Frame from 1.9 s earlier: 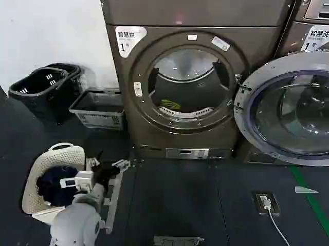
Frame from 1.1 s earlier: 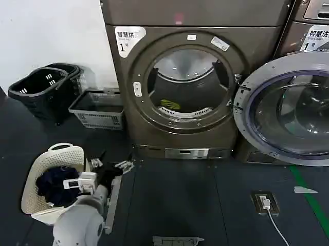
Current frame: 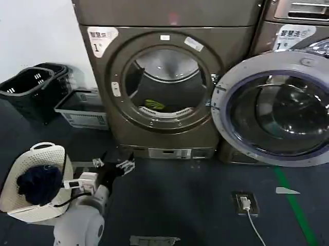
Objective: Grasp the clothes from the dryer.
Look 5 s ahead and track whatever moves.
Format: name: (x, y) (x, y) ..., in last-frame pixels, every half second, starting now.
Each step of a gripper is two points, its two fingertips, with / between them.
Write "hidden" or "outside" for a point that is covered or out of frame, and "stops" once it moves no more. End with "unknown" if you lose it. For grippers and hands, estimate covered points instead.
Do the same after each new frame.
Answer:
yellow-green cloth: (154, 106) (147, 106) (140, 105) (135, 105) (134, 106) (134, 111) (133, 117) (130, 124) (127, 132) (123, 141) (120, 150)

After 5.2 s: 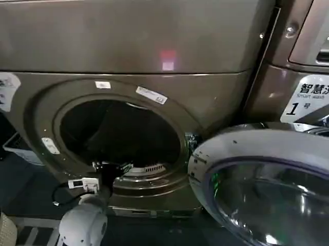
yellow-green cloth: (119, 154) (118, 163) (118, 163) (118, 163) (118, 163) (118, 163) (118, 163) (118, 163) (118, 163) (132, 145) (142, 131)
robot's left gripper: (106, 159)/(125, 160) (105, 158)/(125, 159) (105, 147)/(123, 149) (111, 142)/(125, 152) (131, 138)/(131, 154) (128, 145)/(123, 160) (122, 153)/(115, 168) (122, 168)/(122, 168) (126, 171)/(126, 171) (138, 153)/(138, 153) (142, 112)/(142, 112)

